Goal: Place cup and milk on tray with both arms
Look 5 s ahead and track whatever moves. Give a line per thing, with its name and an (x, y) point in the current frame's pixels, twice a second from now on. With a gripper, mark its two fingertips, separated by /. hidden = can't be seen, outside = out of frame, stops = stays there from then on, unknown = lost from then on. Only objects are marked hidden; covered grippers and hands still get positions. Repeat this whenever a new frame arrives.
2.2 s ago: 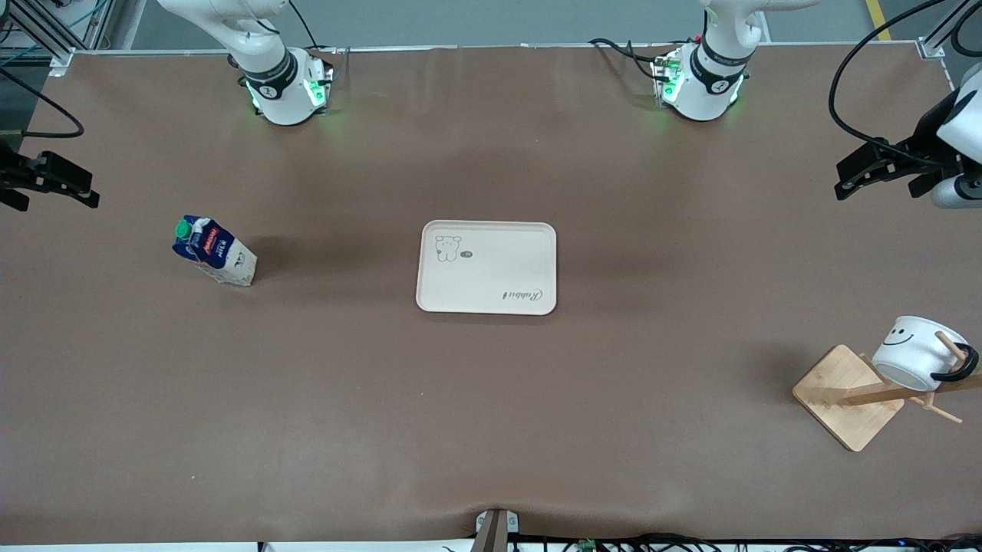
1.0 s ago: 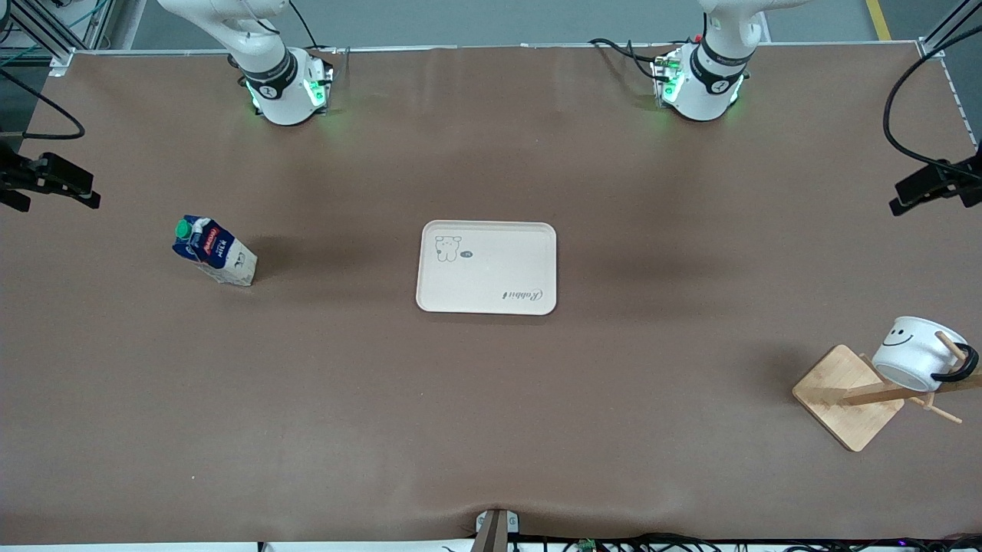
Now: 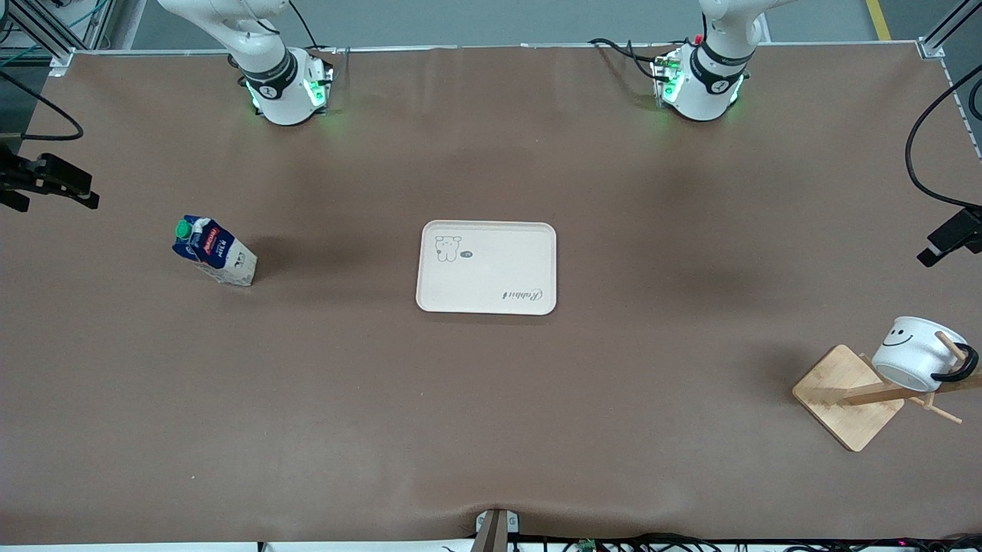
white smiley cup: (922, 354) (922, 354) (922, 354) (922, 354) (923, 355) (925, 354) (916, 344) (871, 313) (788, 304) (672, 287) hidden
robot's left gripper: (926, 262)/(968, 250) (928, 281)/(966, 277) (916, 311)/(954, 311) (920, 325)/(951, 325) (914, 339)/(939, 339) (908, 347)/(912, 347) (897, 337)/(901, 338) (851, 301)/(855, 302) (770, 293)/(774, 293) (650, 274)/(654, 274) (553, 252)/(557, 251)
robot's right gripper: (28, 205)/(94, 203) (29, 206)/(95, 204) (29, 206)/(95, 204) (29, 206)/(94, 204) (29, 206)/(94, 204) (29, 206)/(94, 204) (29, 206)/(94, 204) (28, 206)/(93, 204) (30, 207)/(95, 204) (60, 222)/(123, 216) (81, 245)/(139, 240)

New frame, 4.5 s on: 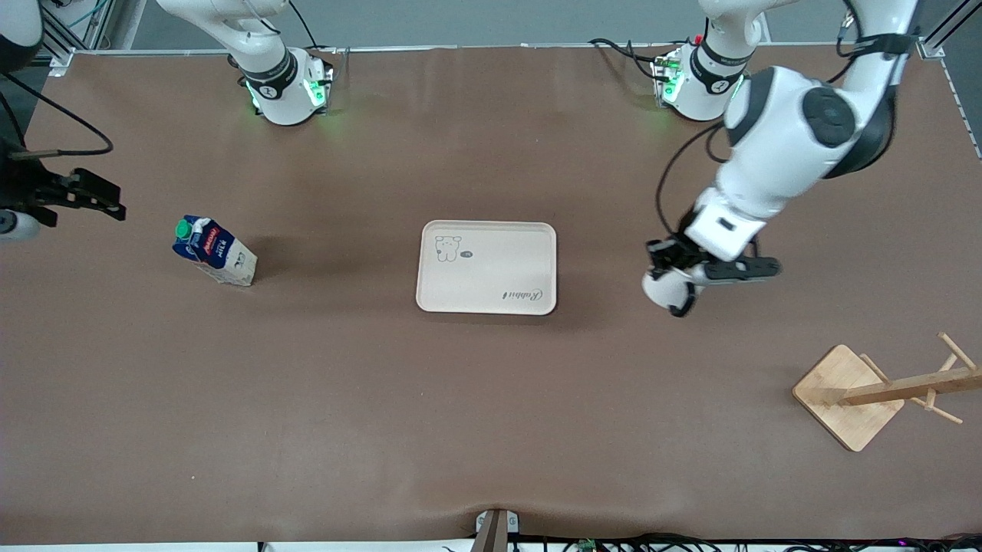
white smiley cup: (672, 287) hidden hidden hidden hidden hidden hidden (534, 248) stops
blue and white milk carton: (216, 251) (216, 251) (216, 251) (216, 251) (216, 251) (216, 251) (220, 249) (224, 246) (290, 251) (368, 256) (415, 257)
robot's left gripper: (655, 276)/(659, 275) (556, 252)/(559, 251) (508, 260)/(511, 258) (504, 256)/(507, 254) (511, 253)/(514, 251) (515, 256)/(519, 253) (502, 270)/(522, 255) (534, 282)/(573, 255) (667, 303)/(714, 277) (781, 268)/(843, 252) (859, 208)/(931, 200)
robot's right gripper: (58, 221)/(121, 215) (80, 244)/(139, 239) (103, 255)/(155, 253) (132, 246)/(180, 246) (161, 241)/(205, 241) (174, 240)/(217, 239) (186, 232)/(210, 232) (173, 223)/(199, 221) (248, 225)/(276, 219) (346, 233)/(373, 227) (399, 242)/(424, 236)

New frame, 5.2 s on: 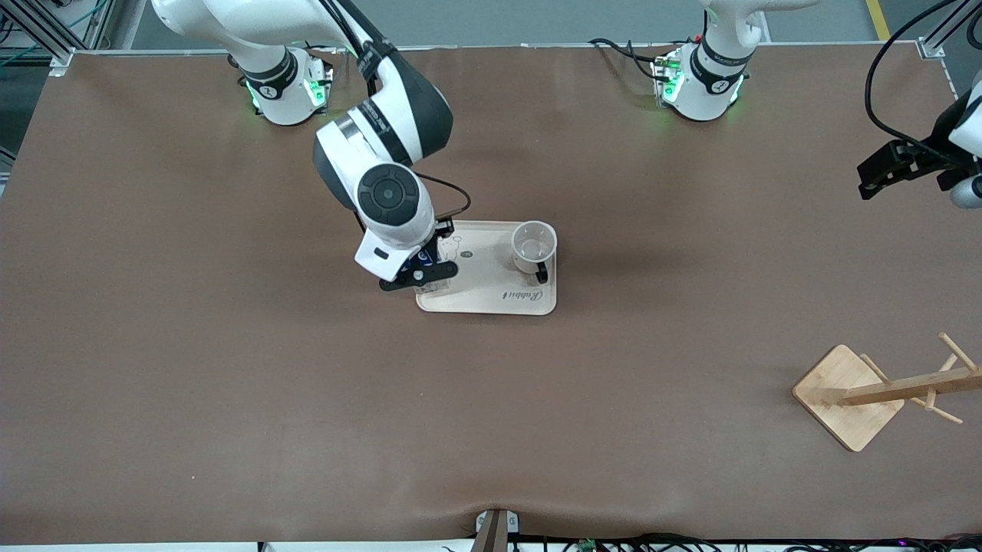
robot's right gripper: (405, 244)/(429, 239) (417, 241)/(440, 237) (421, 242)/(445, 238) (423, 243)/(447, 241) (421, 240)/(452, 243) (412, 242)/(456, 247) (420, 235)/(466, 240) (398, 227)/(446, 235) (313, 244)/(362, 261) (198, 216)/(253, 232) (118, 221)/(177, 230)

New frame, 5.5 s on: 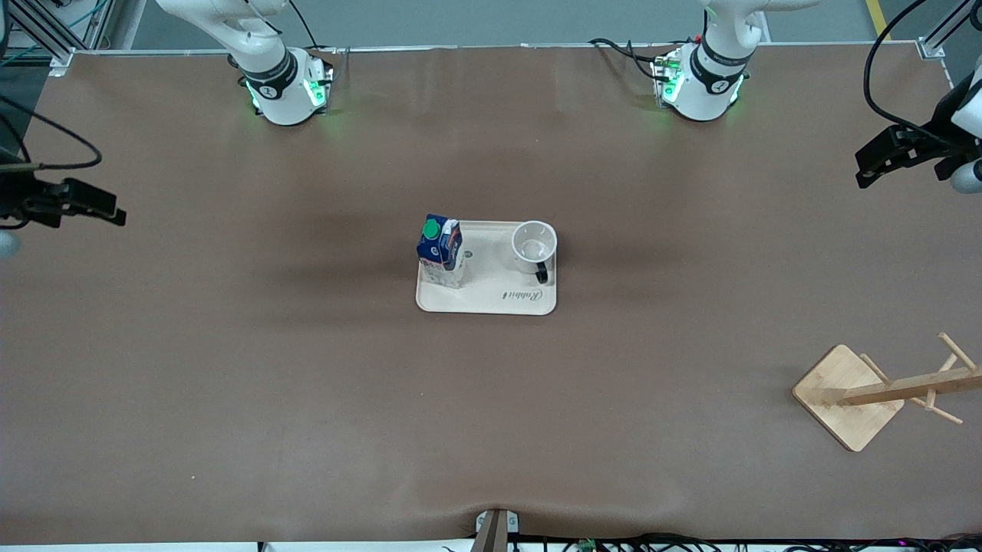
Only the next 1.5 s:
robot's right gripper: (63, 219)/(124, 217) (74, 207)/(134, 205) (58, 199)/(121, 197) (60, 194)/(122, 192)

